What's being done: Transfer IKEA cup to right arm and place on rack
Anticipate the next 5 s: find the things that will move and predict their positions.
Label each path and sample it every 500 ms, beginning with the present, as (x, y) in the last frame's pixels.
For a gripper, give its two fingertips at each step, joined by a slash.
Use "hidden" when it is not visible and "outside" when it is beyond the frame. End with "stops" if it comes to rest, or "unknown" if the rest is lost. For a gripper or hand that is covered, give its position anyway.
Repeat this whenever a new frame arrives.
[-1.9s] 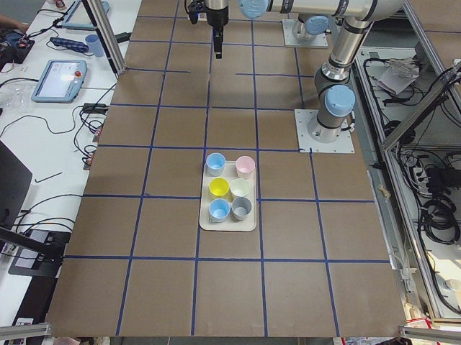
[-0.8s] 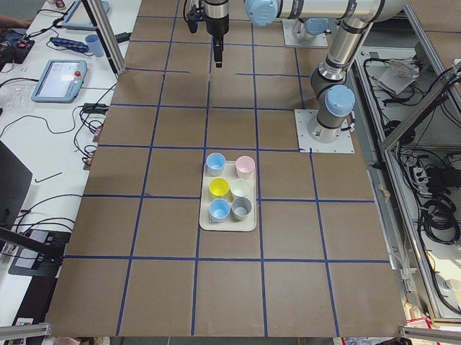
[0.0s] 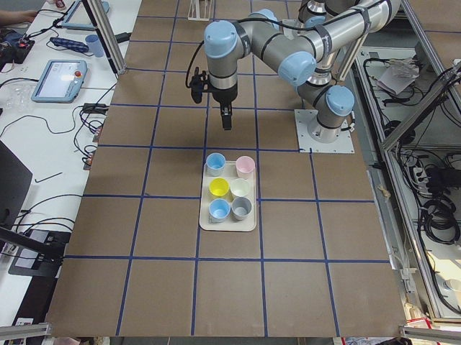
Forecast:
grey plastic cup: (241, 209) (241, 209) hidden hidden hidden hidden hidden hidden hidden hidden (214, 106)
robot's left gripper: (228, 130)/(227, 109) (233, 179)/(232, 156) (239, 213)/(240, 191) (239, 227)/(241, 204) (242, 228)/(243, 208) (243, 222)/(244, 212) (243, 218)/(243, 217) (242, 218)/(242, 217) (243, 208)/(243, 207) (233, 169)/(233, 168) (210, 116)/(210, 115)

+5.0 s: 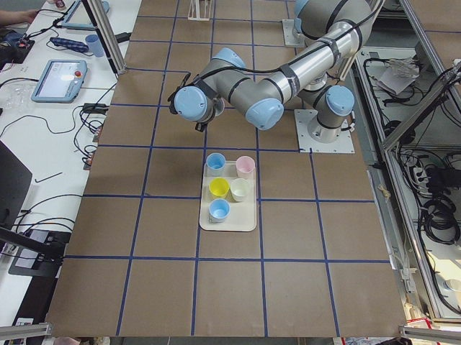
grey plastic cup: (215, 107) (202, 57) hidden hidden hidden hidden hidden hidden hidden hidden hidden
robot's left gripper: (211, 117)/(211, 117) (201, 66)/(201, 66) (196, 19)/(196, 19) outside outside outside outside outside outside outside outside

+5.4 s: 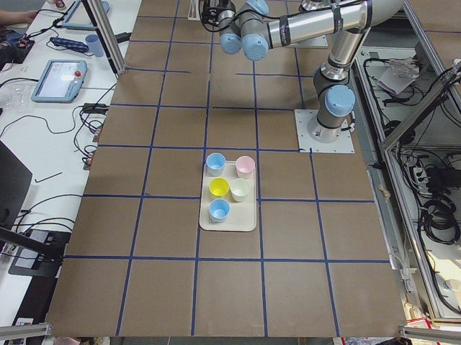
robot's left gripper: outside (224, 17)/outside (225, 40)/(225, 19) (220, 68)/(220, 48) (216, 70)/(218, 55) (217, 59)/(220, 45) (218, 57)/(221, 43) (216, 55)/(219, 41) (216, 57)/(218, 42) (219, 58)/(221, 43) (220, 58)/(222, 43)

